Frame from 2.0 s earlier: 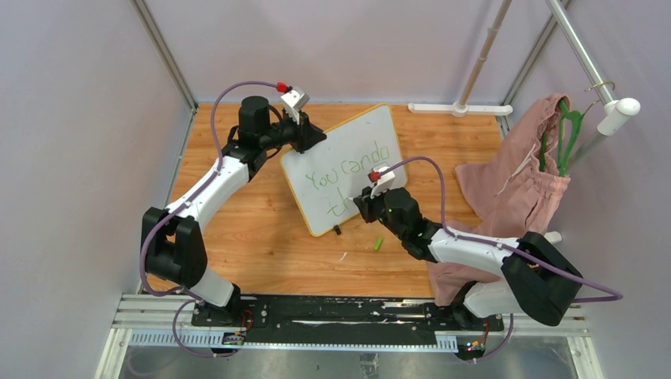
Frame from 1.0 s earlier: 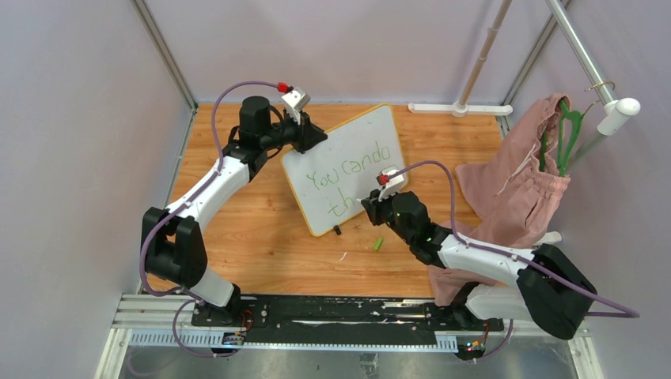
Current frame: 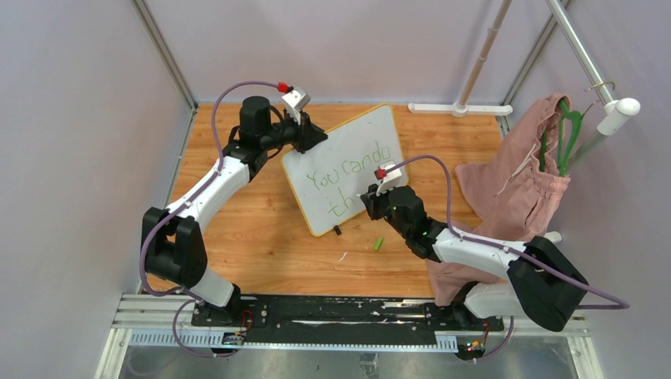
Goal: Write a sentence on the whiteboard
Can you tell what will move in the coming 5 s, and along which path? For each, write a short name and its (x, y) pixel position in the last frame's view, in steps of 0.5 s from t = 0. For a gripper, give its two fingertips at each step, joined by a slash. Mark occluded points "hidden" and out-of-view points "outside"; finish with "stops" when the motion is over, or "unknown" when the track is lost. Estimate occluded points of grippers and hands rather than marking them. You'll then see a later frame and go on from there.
robot's right gripper: (363, 194)/(365, 193) (362, 195)/(364, 194) (362, 195)/(365, 194) (365, 200)/(367, 199) (366, 194)/(368, 193) (361, 191)/(363, 190) (362, 191)/(364, 190) (363, 191)/(366, 190) (365, 190)/(367, 189) (374, 185)/(377, 184) (373, 187)/(376, 186)

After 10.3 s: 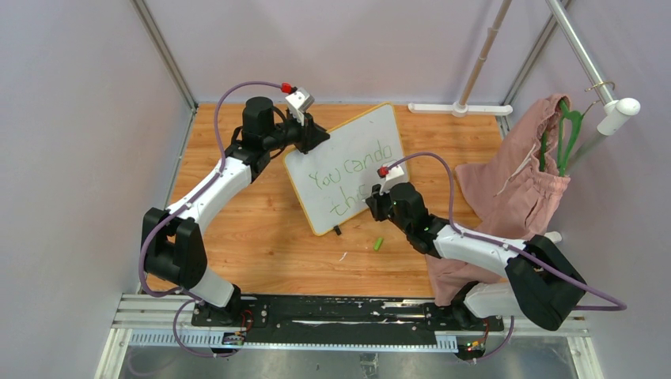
white marker pen: (371, 203) (379, 199) (389, 197) (393, 198) (387, 195) (386, 193) (385, 193) (385, 193) (386, 193) (392, 192) (397, 203)
robot's right gripper: (367, 199)/(369, 198) (369, 200)/(371, 199) (390, 191)/(392, 191) (389, 195)/(392, 194) (384, 190)/(386, 190) (383, 190)/(385, 190) (382, 190)/(385, 190) (382, 190)/(384, 189) (382, 190)/(384, 190) (389, 187)/(391, 187) (390, 202)/(392, 201)

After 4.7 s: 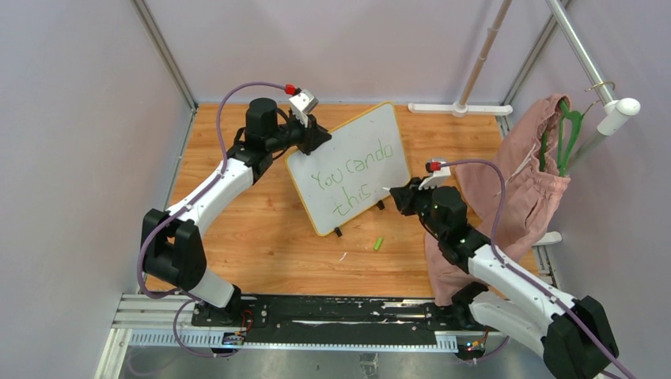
white marker pen: (396, 192) (397, 211) (399, 220) (400, 221) (401, 220) (407, 219) (419, 221) (431, 222) (438, 222) stops
robot's left gripper: (329, 134)/(331, 136) (326, 135)/(332, 141) (323, 137)/(334, 147) (311, 136)/(333, 152) (284, 128)/(313, 140) (261, 123)/(294, 130) (320, 181)/(345, 206) (343, 211)/(369, 232) (372, 231)/(391, 246) (375, 244)/(387, 254) (374, 242)/(385, 250)
robot's right gripper: (392, 188)/(394, 188) (392, 208)/(394, 207) (395, 218)/(397, 217) (396, 220)/(398, 218) (396, 219)/(398, 218) (398, 214)/(400, 213) (402, 218)/(404, 217) (427, 218)/(430, 218) (438, 219)/(441, 218) stops

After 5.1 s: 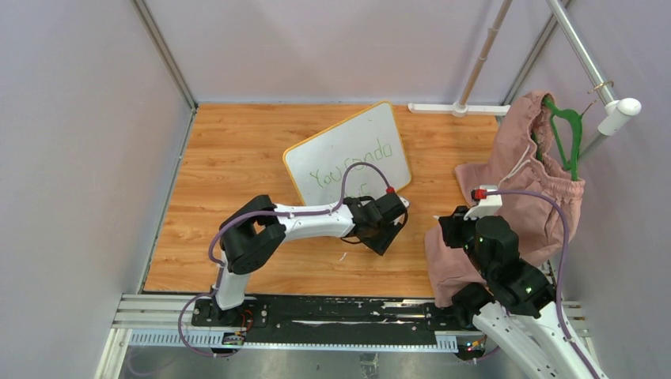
white marker pen: (443, 220) (444, 220) (445, 220) (446, 219) (447, 219) (445, 219) (431, 212) (403, 177) (355, 139) (321, 145) (319, 140)
green marker cap: hidden (379, 243) (379, 243) (377, 242) (374, 242) (371, 243) hidden (327, 150) (278, 112) (241, 105) (250, 108)
robot's left gripper: (373, 242)/(384, 250) (376, 241)/(384, 246) (374, 239)/(383, 245) (374, 239)/(381, 245) (376, 241)/(379, 243) (375, 239)/(378, 241) (375, 199)/(378, 200) (326, 146)/(329, 146) (275, 107)/(275, 108) (243, 99)/(241, 101) (252, 104)/(249, 105)
robot's right gripper: (443, 217)/(445, 217) (443, 217)/(446, 217) (444, 216)/(447, 216) (445, 216)/(448, 216) (446, 216)/(449, 216) (445, 215)/(448, 215) (427, 211)/(429, 210) (396, 173)/(398, 171) (341, 134)/(343, 131) (311, 143)/(312, 139) (307, 137)/(308, 132)

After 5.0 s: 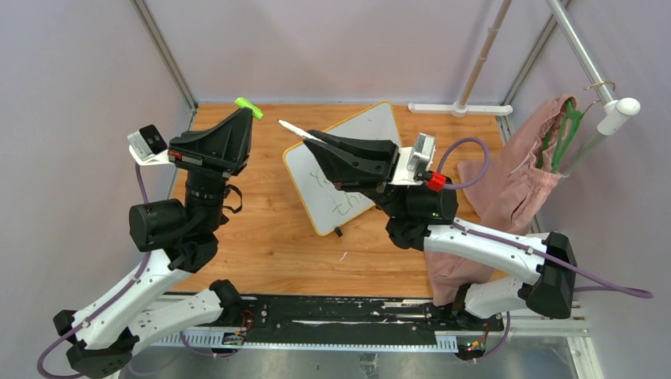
green marker cap: (250, 108) (256, 112) (256, 114) (253, 116) (255, 117) (258, 116) (264, 114) (266, 113) (270, 114) (272, 115) (276, 114)
robot's left gripper: (251, 103)/(249, 104) (258, 107)/(256, 108) (257, 110)/(255, 111) (255, 112)/(253, 113) (259, 112)/(257, 114) (259, 113)/(257, 115) (270, 111)/(267, 113) (271, 110)/(268, 111) (277, 113)/(274, 114) (277, 114)/(275, 115) (286, 115)/(283, 117)
robot's right gripper: (307, 137)/(309, 132) (300, 140)/(302, 136) (297, 143)/(299, 139) (296, 143)/(298, 138) (294, 141)/(296, 137) (294, 141)/(296, 136) (295, 135)/(297, 131) stops

